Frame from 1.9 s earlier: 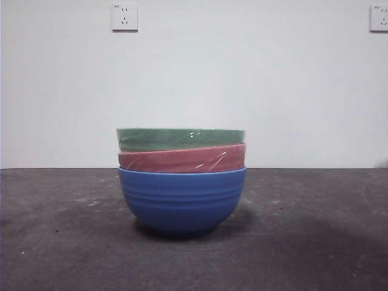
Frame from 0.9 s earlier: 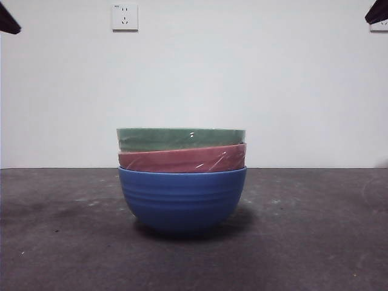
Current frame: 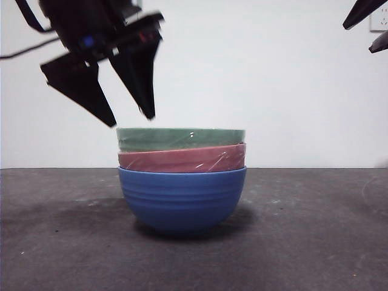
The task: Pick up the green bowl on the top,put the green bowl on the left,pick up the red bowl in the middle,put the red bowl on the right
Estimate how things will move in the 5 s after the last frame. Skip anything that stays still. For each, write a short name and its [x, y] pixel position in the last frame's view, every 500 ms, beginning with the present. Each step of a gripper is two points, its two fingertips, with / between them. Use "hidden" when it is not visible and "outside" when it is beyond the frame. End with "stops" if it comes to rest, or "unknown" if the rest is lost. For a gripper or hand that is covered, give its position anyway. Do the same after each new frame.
green bowl: [181, 163] [181, 163] [180, 150] [91, 45] [44, 152] [55, 197] stops
red bowl: [183, 181] [183, 181] [188, 180] [192, 181] [191, 181] [191, 181] [191, 181] [192, 181] [190, 178] [189, 130] [374, 97]
blue bowl: [182, 199] [183, 199] [188, 199] [192, 200] [190, 200] [190, 200] [191, 200] [191, 201] [189, 201] [185, 201] [184, 201]
left gripper: [113, 126]/[151, 118] [123, 142]/[141, 141] [129, 121]/[136, 123] [31, 11]/[39, 12] [0, 125]/[0, 126] [0, 169]/[11, 174] [0, 84]/[27, 72] [0, 26]/[29, 2] stops
right gripper: [344, 27]/[370, 51] [345, 28]/[371, 52] [345, 28]/[371, 52] [346, 28]/[371, 52] [346, 28]/[371, 52] [343, 28]/[369, 51] [273, 81]/[307, 93] [228, 151]/[259, 154] [238, 155]/[246, 152] [233, 105]/[241, 104] outside

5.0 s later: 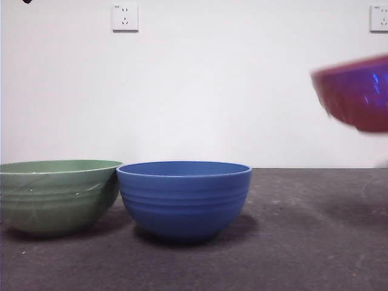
red bowl: [376, 93] [321, 177] [315, 197] stops
right gripper: outside [369, 163]/[377, 160] [340, 158]/[362, 159] [329, 102]/[346, 107] outside outside outside outside outside outside outside

